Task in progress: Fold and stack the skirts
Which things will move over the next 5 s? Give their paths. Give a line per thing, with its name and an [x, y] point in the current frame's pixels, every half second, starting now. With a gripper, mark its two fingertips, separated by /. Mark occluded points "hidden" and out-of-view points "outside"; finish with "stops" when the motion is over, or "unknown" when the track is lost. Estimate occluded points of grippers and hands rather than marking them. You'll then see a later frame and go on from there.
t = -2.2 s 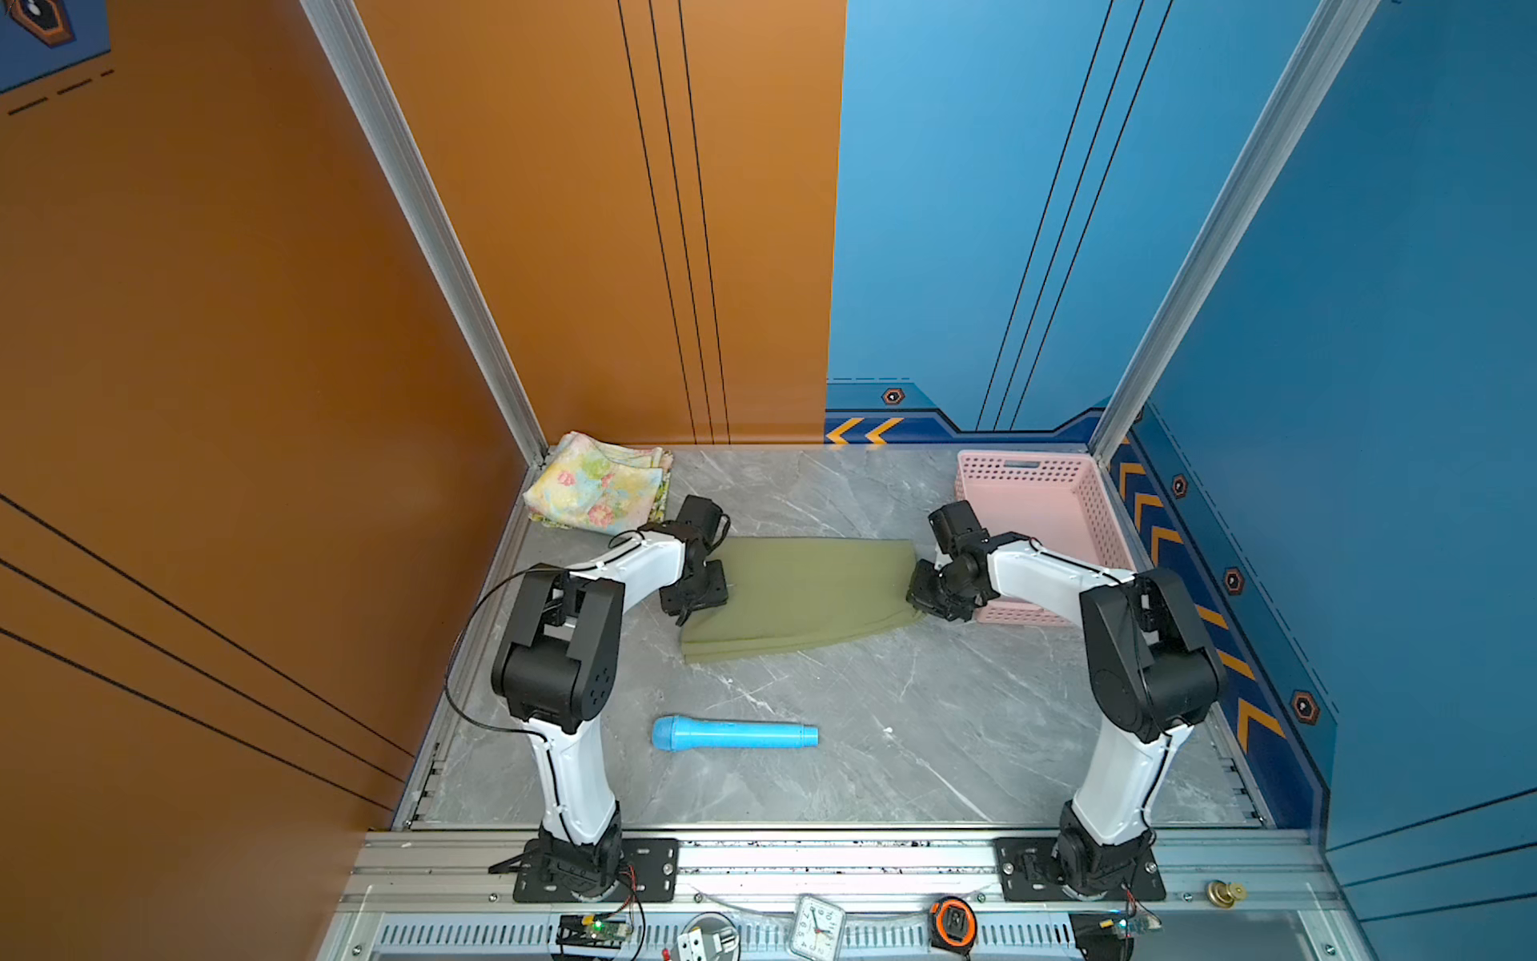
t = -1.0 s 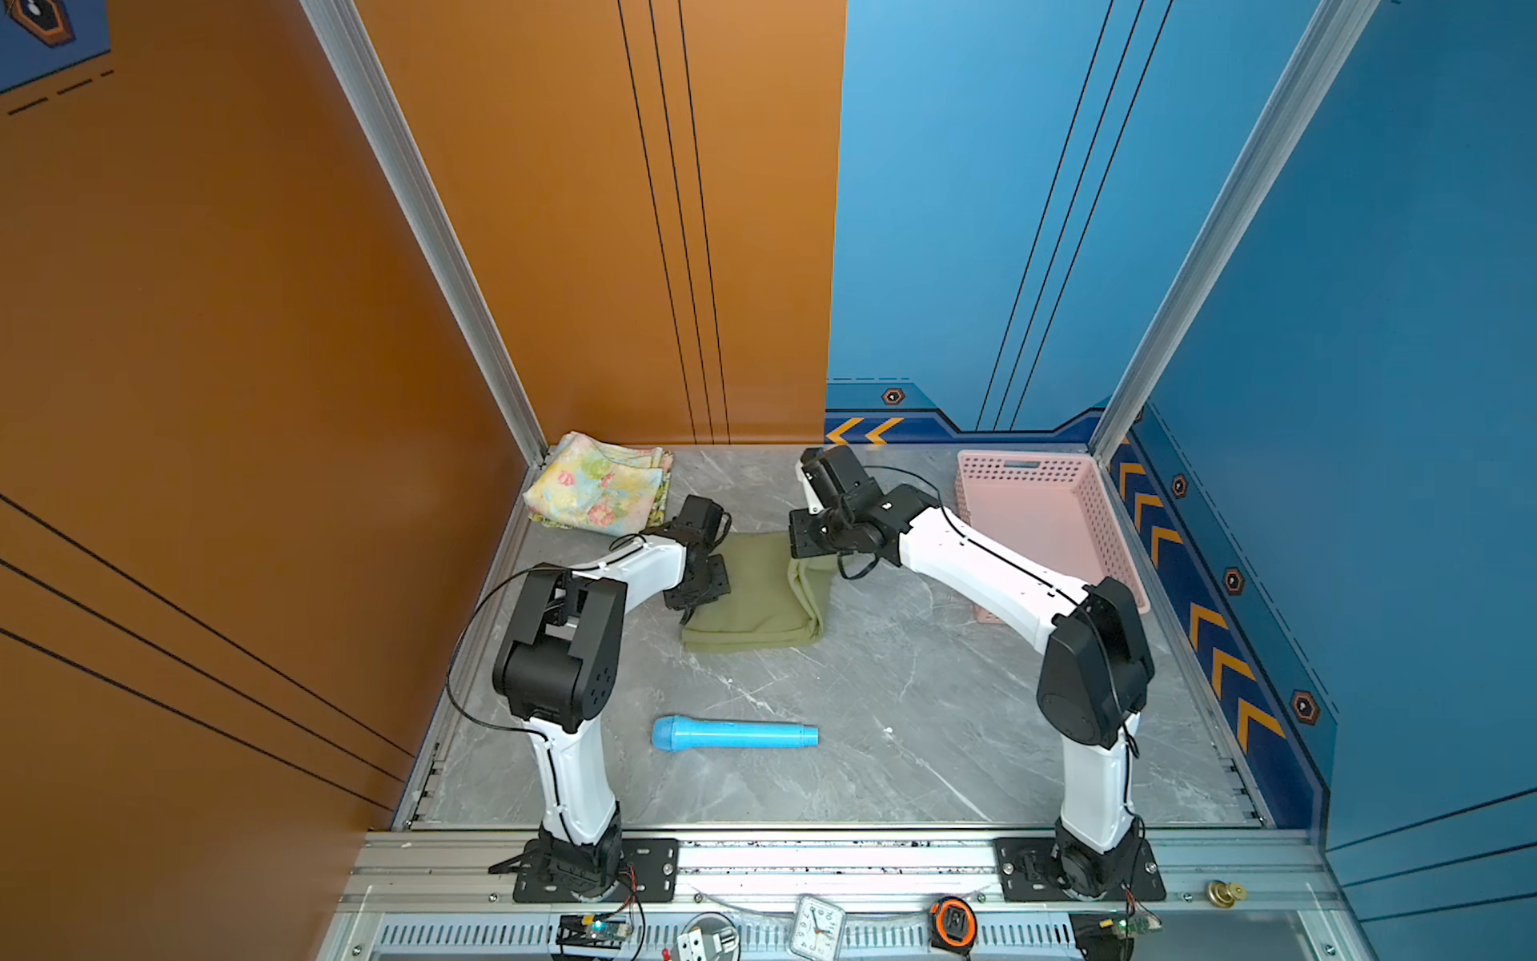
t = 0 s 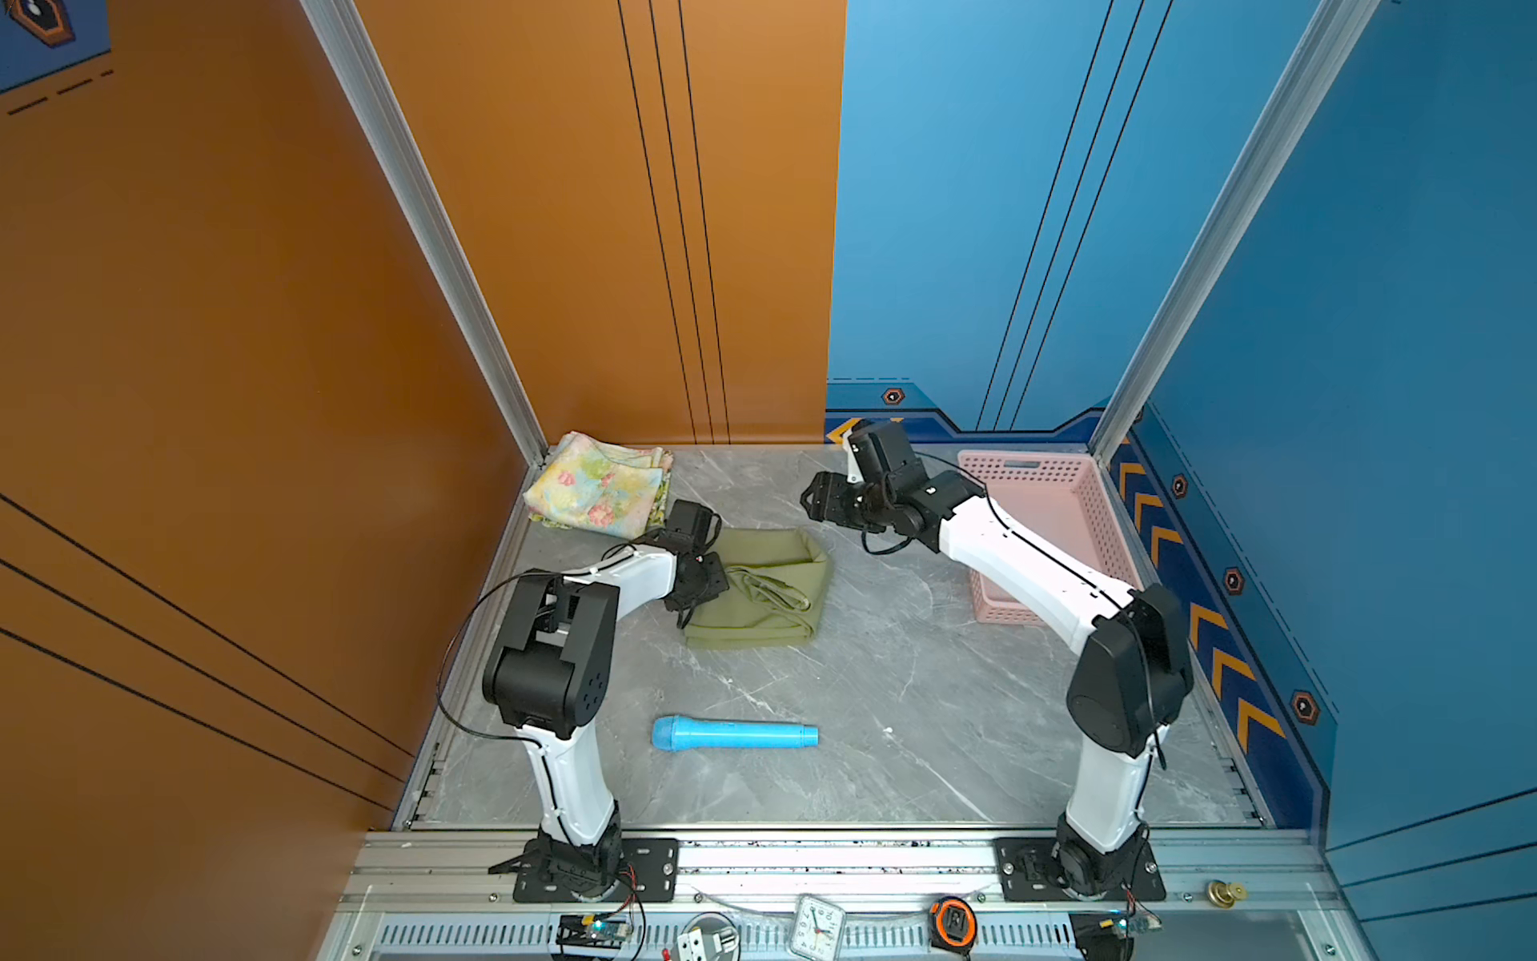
olive green skirt: [754, 589] [754, 589] [754, 589] [766, 584] [802, 572] stops
robot's left gripper: [707, 594]/[712, 592] [704, 596]/[720, 590] [703, 597]/[719, 591] [703, 597]/[718, 591] [702, 597]/[716, 591] [704, 598]/[729, 587] [736, 593]/[765, 580] [745, 581]/[768, 574] stops
robot's right gripper: [800, 501]/[835, 509] [836, 575]/[873, 581] [803, 571]/[838, 602] [794, 577]/[811, 604] [859, 560]/[875, 578] [861, 548]/[905, 568] [860, 565]/[904, 583] [836, 559]/[867, 595] [822, 558]/[840, 597] [821, 565]/[828, 580] [839, 565]/[840, 566]

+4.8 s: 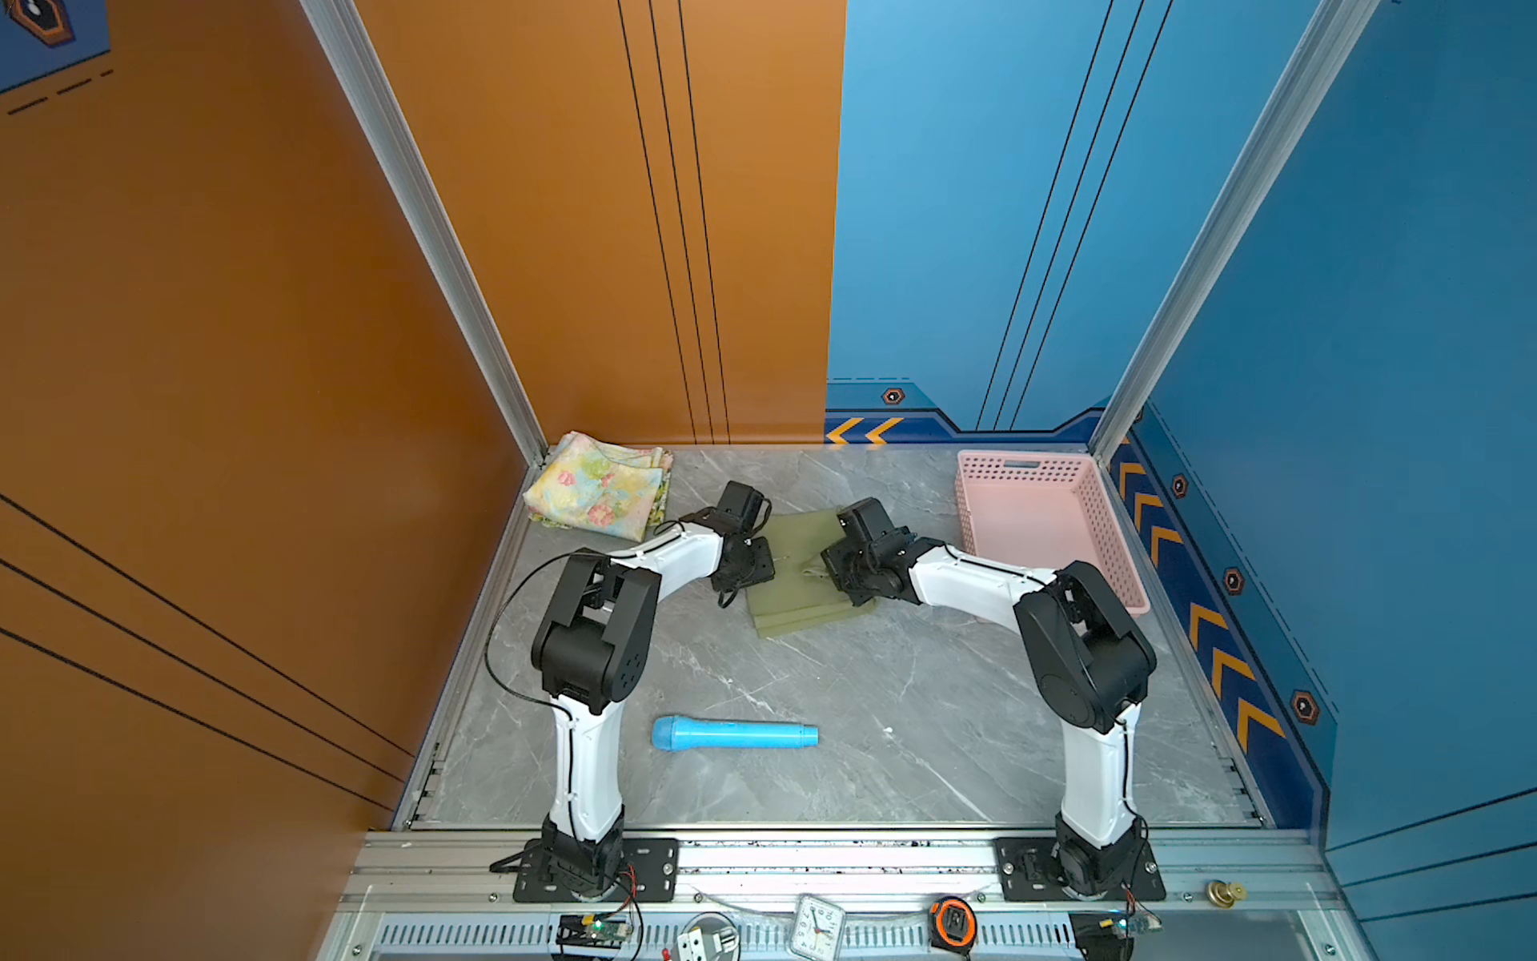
robot's left gripper: [745, 581]/[767, 574] [746, 579]/[768, 573] [746, 579]/[767, 573] [745, 580]/[767, 573] [745, 580]/[766, 574] [729, 587]/[750, 580] [728, 574]/[769, 574] [816, 543]/[860, 577] [831, 551]/[839, 556] [786, 523]/[788, 522] [782, 523]/[783, 522]
robot's right gripper: [830, 568]/[831, 569] [856, 542]/[857, 543] [871, 543]/[872, 543] [837, 545]/[838, 544] [784, 574]/[807, 562] [814, 515]/[844, 514] [870, 514]/[906, 525] [917, 506]/[955, 527] [926, 500]/[965, 519] [867, 539]/[907, 546] [817, 560]/[854, 561]

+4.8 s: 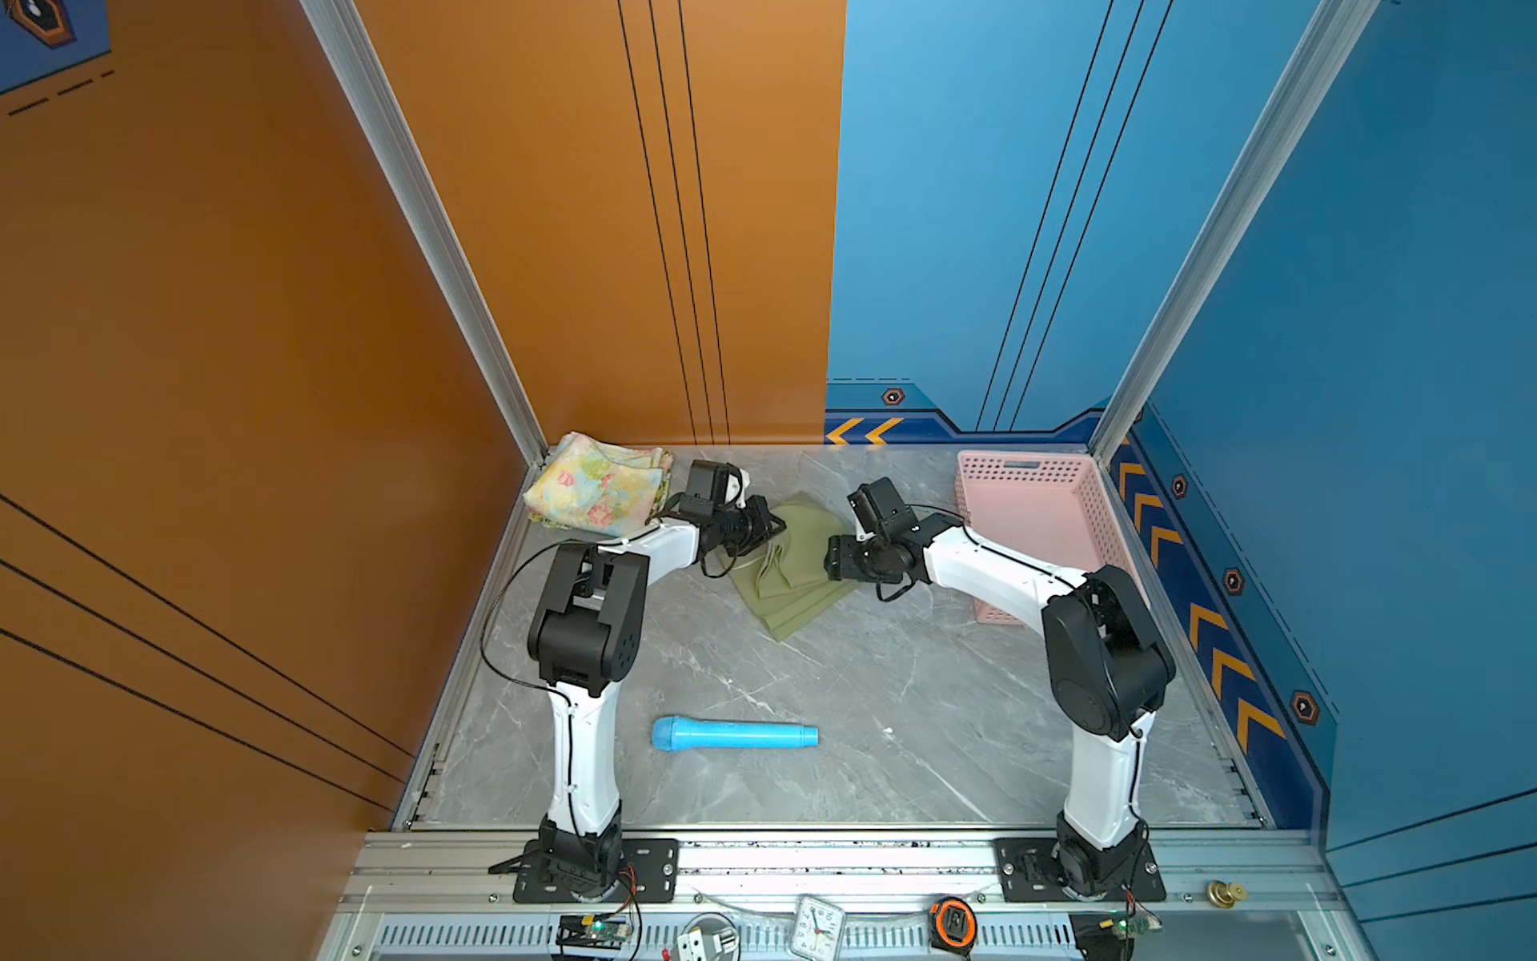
olive green skirt: [792, 565] [783, 565] [779, 565] [776, 565] [783, 557] [788, 555] [783, 562] [783, 565] [788, 564] [795, 560] [773, 514]
robot's left gripper: [783, 526]/[785, 525] [764, 525]/[769, 520] [706, 561]/[733, 543] [695, 570]/[717, 555] [715, 574]/[721, 570] [727, 564]/[727, 564] [726, 564]/[727, 563] [693, 578]/[714, 556] [727, 578]/[755, 554] [753, 562]/[767, 552] [742, 495]/[744, 493]
robot's right gripper: [827, 563]/[864, 566] [796, 560]/[830, 555] [780, 555]/[816, 546] [734, 592]/[771, 568] [757, 578]/[758, 577] [759, 567]/[760, 567] [740, 580]/[743, 578] [798, 524]/[825, 520] [809, 543]/[836, 540] [812, 552]/[836, 550] [834, 521]/[864, 521]

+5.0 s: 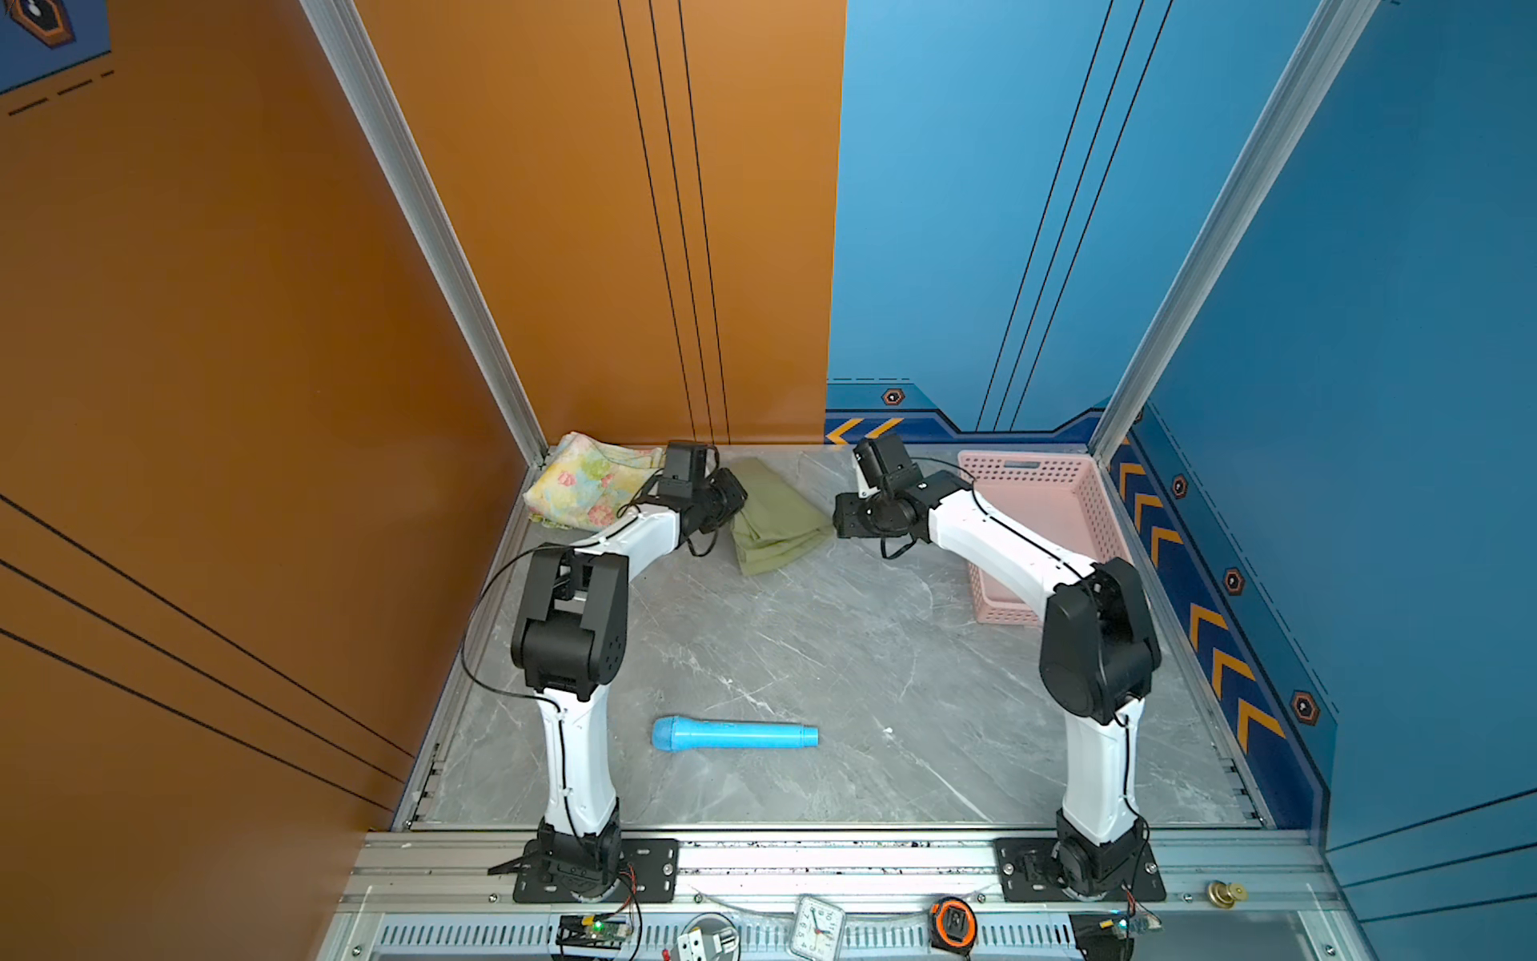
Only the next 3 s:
olive green skirt: [773, 514] [636, 449] [614, 477] [600, 488] stops
robot's left gripper: [742, 495]/[744, 494] [620, 408]/[621, 406] [582, 529]/[604, 485] [575, 580]/[633, 566] [605, 585]/[662, 583] stops
robot's right gripper: [834, 522]/[864, 521] [834, 511]/[866, 510] [868, 518]/[921, 515] [1019, 593]/[1079, 604] [1006, 562]/[1065, 572] stops

